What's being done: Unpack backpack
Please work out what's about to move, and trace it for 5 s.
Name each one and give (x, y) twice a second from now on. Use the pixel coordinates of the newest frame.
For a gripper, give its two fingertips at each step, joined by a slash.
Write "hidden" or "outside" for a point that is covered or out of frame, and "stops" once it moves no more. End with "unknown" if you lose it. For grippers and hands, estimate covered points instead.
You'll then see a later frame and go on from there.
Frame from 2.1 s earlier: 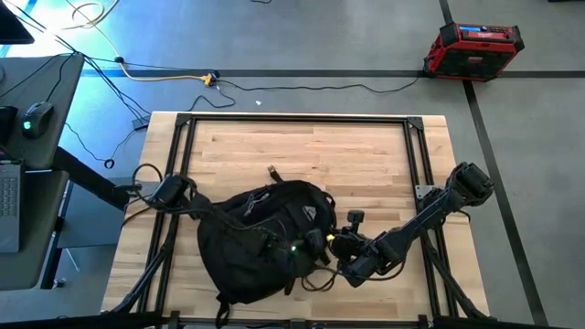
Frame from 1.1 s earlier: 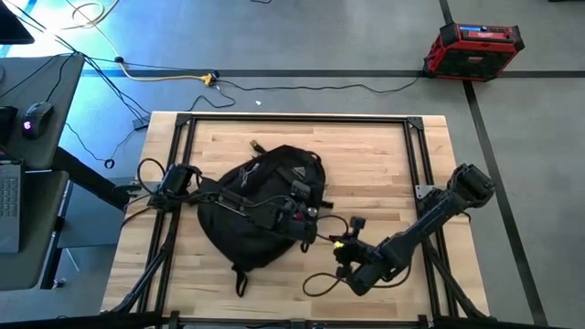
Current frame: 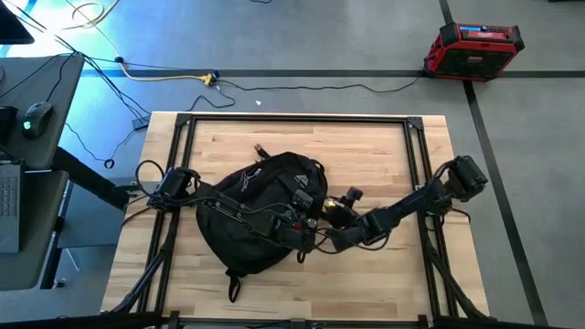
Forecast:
black backpack: (261, 213) (261, 214) (261, 213) (261, 214) (261, 215) (261, 216) (261, 214) (262, 214) (261, 222) (257, 238) (249, 248)
left gripper: (311, 206)/(314, 208) (311, 207)/(314, 209) (311, 204)/(314, 207) (311, 206)/(314, 208) (311, 206)/(314, 208) (310, 207)/(313, 210) (307, 203)/(310, 206) (303, 201)/(306, 204) (293, 213)/(298, 217) (278, 240)/(282, 244) (268, 252)/(272, 256)
right gripper: (321, 207)/(329, 198) (319, 205)/(324, 199) (321, 217)/(324, 212) (321, 205)/(327, 197) (318, 202)/(321, 198) (316, 211)/(319, 207) (310, 217)/(313, 214) (308, 220)/(311, 218) (303, 230)/(306, 227) (292, 242)/(295, 240) (280, 251)/(282, 249)

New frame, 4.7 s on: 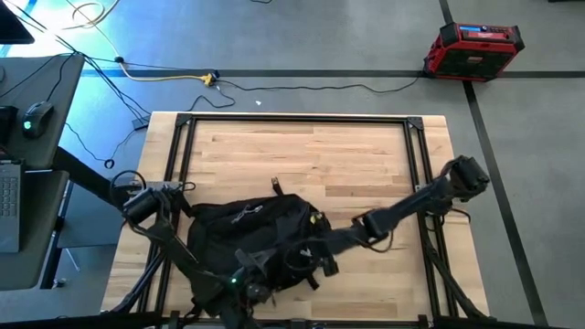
black backpack: (255, 245) (245, 250) (242, 252) (243, 252) (244, 251) (245, 250) (248, 251) (256, 251) (273, 251) (286, 250) (284, 250)
left gripper: (271, 251)/(275, 255) (266, 253)/(270, 257) (265, 253)/(269, 257) (265, 253)/(269, 257) (265, 253)/(269, 257) (265, 253)/(269, 256) (264, 249)/(268, 253) (262, 246)/(266, 250) stops
right gripper: (288, 247)/(291, 245) (274, 253)/(277, 251) (266, 265)/(269, 263) (270, 264)/(273, 262) (274, 262)/(278, 260) (275, 259)/(279, 257) (276, 256)/(279, 254) (279, 254)/(284, 252) (281, 251)/(287, 250) (282, 248)/(289, 247) (282, 243)/(290, 242)

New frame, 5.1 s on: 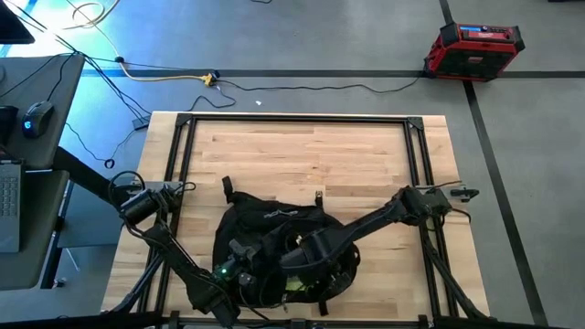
right gripper: (282, 242)/(291, 240) (282, 245)/(294, 239) (276, 242)/(288, 236) (269, 240)/(282, 233) (270, 241)/(283, 235) (274, 244)/(287, 240) (276, 246)/(289, 241) (278, 248)/(291, 242) (283, 250)/(294, 245) (292, 254)/(301, 249) (301, 253)/(310, 247)

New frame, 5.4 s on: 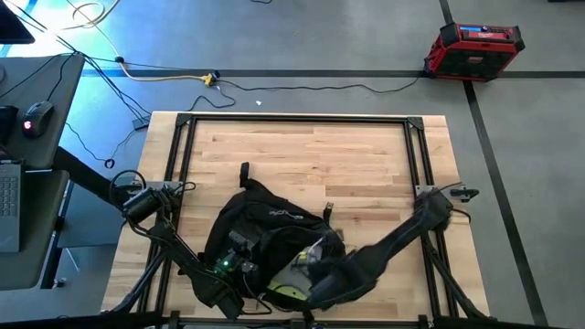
black backpack: (273, 249) (273, 249) (278, 245) (282, 238) (282, 239) (279, 243) (278, 243) (273, 240) (262, 236) (255, 233) (248, 231)
small black device with white band: (314, 249) (343, 162) (306, 133) (277, 139) (275, 149) stops
white notebook with green stripe: (286, 267) (286, 267) (290, 261) (294, 252) (294, 254) (292, 260) (292, 259) (287, 256) (275, 251) (269, 249) (262, 248)
left gripper: (259, 236)/(262, 239) (259, 236)/(262, 239) (263, 232)/(267, 236) (268, 226)/(271, 229) (267, 228)/(271, 232) (262, 235)/(266, 239) (262, 236)/(265, 239) (261, 237)/(265, 241) (264, 238)/(267, 242) (265, 240)/(269, 244) (266, 245)/(269, 249)
right gripper: (309, 251)/(317, 245) (338, 165)/(346, 158) (308, 140)/(312, 132) (276, 143)/(279, 134) (287, 146)/(292, 129) (318, 196)/(324, 186) (327, 256)/(335, 246) (308, 259)/(317, 248) (295, 253)/(303, 242) (287, 253)/(295, 243) (284, 255)/(287, 250)

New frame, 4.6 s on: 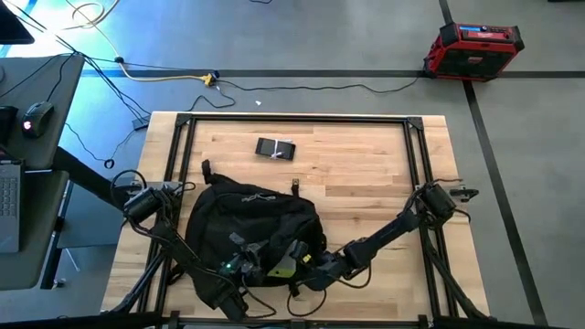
black backpack: (254, 233) (249, 231) (254, 233) (259, 234) (259, 234) (253, 227) (246, 220) (252, 224) (286, 236) (299, 245) (306, 251)
white notebook with green stripe: (268, 249) (263, 248) (269, 250) (272, 251) (272, 251) (266, 246) (258, 240) (261, 243) (283, 253) (297, 271) (305, 281)
left gripper: (265, 240)/(269, 244) (266, 246)/(269, 250) (267, 246)/(270, 250) (267, 244)/(270, 248) (267, 244)/(270, 248) (269, 241)/(271, 244) (270, 239)/(272, 242) (270, 239)/(272, 242) (268, 238)/(271, 242) (255, 232)/(265, 244) (257, 220)/(266, 238)
right gripper: (286, 253)/(293, 244) (285, 255)/(289, 251) (294, 260)/(299, 252) (298, 262)/(306, 250) (290, 256)/(297, 247) (284, 252)/(289, 246) (277, 248)/(280, 244) (280, 249)/(282, 246) (303, 265)/(306, 261) (314, 279)/(317, 275) (321, 287)/(324, 283)

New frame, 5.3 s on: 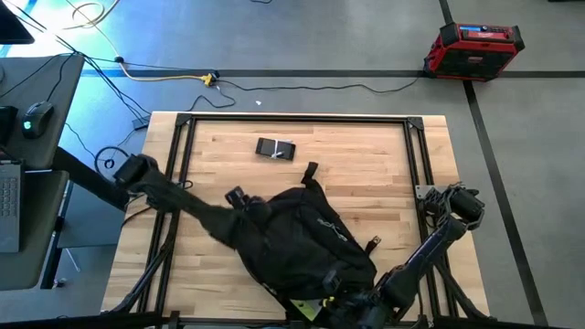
black backpack: (306, 251) (306, 250) (292, 241) (269, 228) (260, 224) stops
white notebook with green stripe: (305, 281) (305, 281) (300, 277) (291, 281) (286, 284) (287, 285) (288, 286) (290, 287) stops
left gripper: (271, 207)/(273, 228) (263, 222)/(277, 228) (259, 220)/(264, 223) (249, 213)/(253, 216) (244, 214)/(248, 217) (245, 218)/(249, 221) stops
right gripper: (321, 287)/(324, 283) (321, 286)/(324, 282) (316, 291)/(319, 288) (317, 306)/(320, 303) (322, 308)/(326, 304) (316, 306)/(322, 302) (316, 300)/(321, 296) (315, 294)/(320, 290) (313, 288)/(318, 284) (303, 279)/(308, 276) (297, 286)/(300, 283)

